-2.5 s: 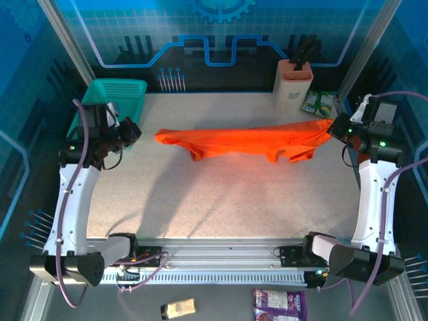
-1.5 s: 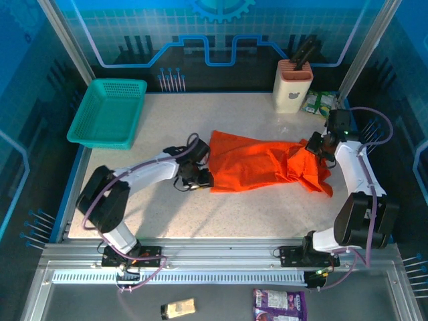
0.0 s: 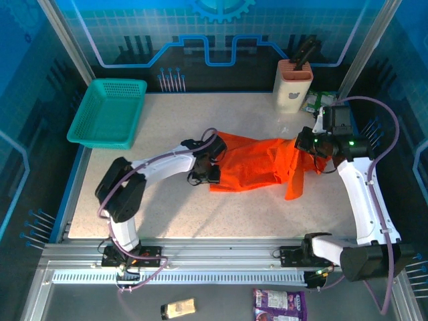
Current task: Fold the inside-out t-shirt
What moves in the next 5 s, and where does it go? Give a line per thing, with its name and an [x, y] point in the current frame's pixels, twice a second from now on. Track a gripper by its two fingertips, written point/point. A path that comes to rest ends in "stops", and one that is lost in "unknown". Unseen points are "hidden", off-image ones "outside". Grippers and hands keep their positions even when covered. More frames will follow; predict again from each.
orange t-shirt: [265, 163] [264, 163] [243, 170] [241, 171] [236, 169] [231, 167] [242, 166] [254, 164] [263, 162] [260, 162] [235, 171]
robot's left gripper: [207, 182]/[214, 182] [209, 188]/[209, 188] [167, 163]/[168, 163] [171, 154]/[171, 154] [162, 152]/[162, 152] [161, 152]/[161, 152] [168, 146]/[169, 146] [167, 145]/[176, 141] [195, 165]/[201, 164] [178, 136]/[179, 136] [172, 205]/[178, 204]
robot's right gripper: [299, 140]/[299, 141] [300, 141]/[301, 141] [299, 140]/[300, 140] [295, 141]/[301, 143] [291, 177]/[302, 182] [274, 191]/[280, 196] [290, 149]/[290, 149] [307, 132]/[307, 132] [306, 133]/[306, 133] [318, 116]/[319, 116] [308, 167]/[308, 168]

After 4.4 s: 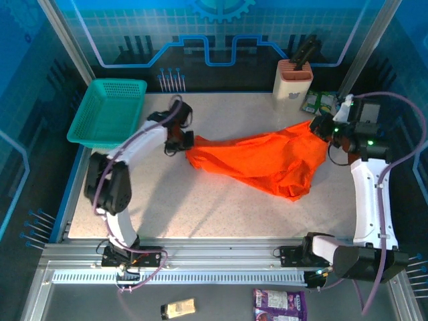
orange t-shirt: [266, 160] [235, 169] [235, 176] [235, 176] [236, 176] [236, 178] [237, 178] [237, 178] [238, 179] [236, 167] [234, 138]
robot's left gripper: [186, 149]/[186, 149] [173, 190]/[176, 189] [174, 191]/[183, 189] [178, 181]/[186, 178] [181, 179]/[189, 176] [182, 183]/[190, 181] [184, 185]/[192, 182] [185, 188]/[192, 185] [187, 188]/[191, 187] [185, 172]/[185, 172] [140, 90]/[140, 90]
robot's right gripper: [312, 123]/[313, 124] [311, 158]/[311, 158] [308, 169]/[309, 170] [308, 169]/[309, 170] [308, 169]/[308, 170] [309, 168]/[309, 168] [309, 167]/[309, 168] [309, 167]/[309, 167] [309, 167]/[309, 167] [310, 161]/[311, 161] [322, 118]/[323, 119]

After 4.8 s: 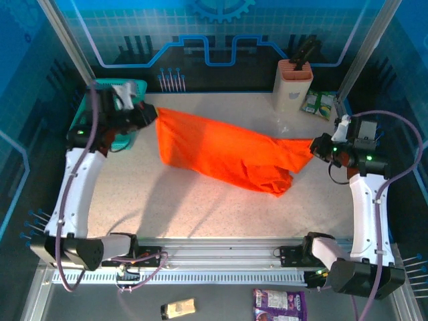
orange t-shirt: [231, 150] [239, 119] [232, 107] [231, 115] [236, 135] [225, 164] [221, 172] stops
robot's left gripper: [158, 112]/[158, 112] [143, 91]/[143, 91] [117, 64]/[117, 63] [112, 71]/[112, 71] [96, 86]/[96, 86] [140, 93]/[140, 93] [149, 112]/[155, 106] [176, 150]/[182, 147] [178, 178]/[184, 176] [175, 181]/[181, 179] [174, 184]/[180, 181]
robot's right gripper: [313, 145]/[313, 145] [371, 64]/[371, 65] [341, 81]/[342, 81] [361, 74]/[362, 74] [387, 89]/[388, 89] [307, 88]/[307, 88] [283, 104]/[292, 109] [252, 120]/[262, 124] [248, 127]/[254, 135] [250, 124]/[254, 131] [253, 126]/[256, 132]

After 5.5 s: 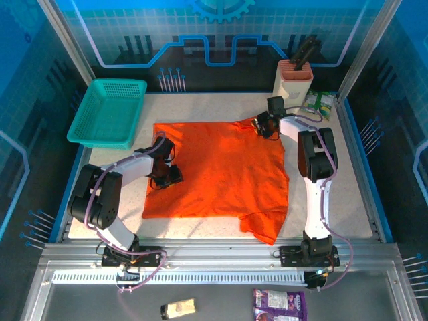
robot's left gripper: [174, 184]/[180, 182] [173, 184]/[180, 182] [172, 185]/[178, 182] [171, 183]/[178, 180] [169, 178]/[176, 176] [166, 187]/[173, 185] [163, 195]/[170, 192] [162, 188]/[169, 186] [160, 181]/[166, 179] [169, 190]/[173, 189] [222, 199]/[224, 198]
robot's right gripper: [253, 125]/[255, 130] [254, 120]/[254, 121] [249, 111]/[249, 112] [243, 102]/[247, 109] [241, 105]/[246, 111] [233, 112]/[237, 118] [233, 111]/[238, 117] [233, 107]/[239, 113] [250, 123]/[258, 128] [262, 189]/[272, 192] [263, 225]/[275, 228]

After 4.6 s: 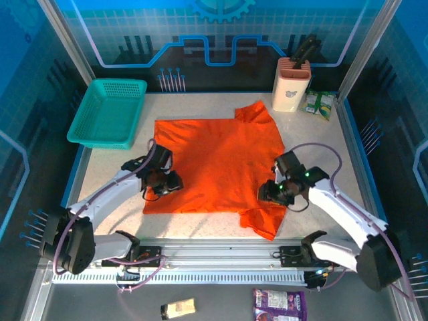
robot's left gripper: [177, 189]/[181, 188] [230, 202]/[232, 202] [247, 213]/[248, 213] [244, 220]/[248, 221] [241, 212]/[246, 212] [212, 200]/[216, 199] [205, 201]/[209, 200] [175, 200]/[179, 198] [146, 218]/[152, 212] [145, 219]/[149, 214] [149, 215]/[149, 215]
robot's right gripper: [261, 197]/[270, 200] [264, 226]/[276, 229] [268, 220]/[280, 226] [259, 222]/[271, 230] [267, 220]/[279, 229] [277, 228]/[285, 233] [278, 234]/[282, 238] [279, 233]/[279, 233] [278, 226]/[278, 226] [279, 224]/[279, 225] [281, 223]/[281, 224]

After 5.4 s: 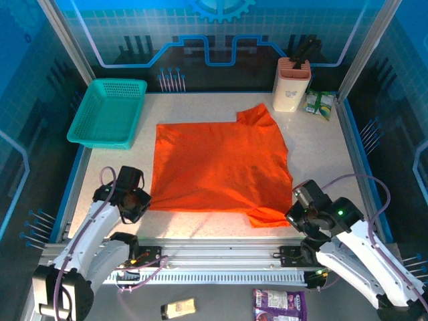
orange t-shirt: [225, 168] [225, 167] [225, 162] [224, 160] stops
robot's left gripper: [145, 208]/[145, 208] [147, 201]/[147, 201] [149, 190]/[149, 190] [151, 183]/[151, 183] [150, 181]/[151, 181] [151, 180]/[152, 179] [150, 175]/[152, 174] [151, 169]/[156, 166] [164, 191]/[167, 190] [161, 192]/[164, 191] [166, 179]/[169, 178]
robot's right gripper: [290, 220]/[291, 221] [285, 201]/[286, 201] [283, 176]/[283, 176] [280, 166]/[280, 166] [274, 157]/[275, 157] [273, 158]/[273, 158] [274, 156]/[275, 157] [273, 150]/[282, 155] [233, 176]/[242, 180] [240, 188]/[250, 192] [254, 174]/[263, 179]

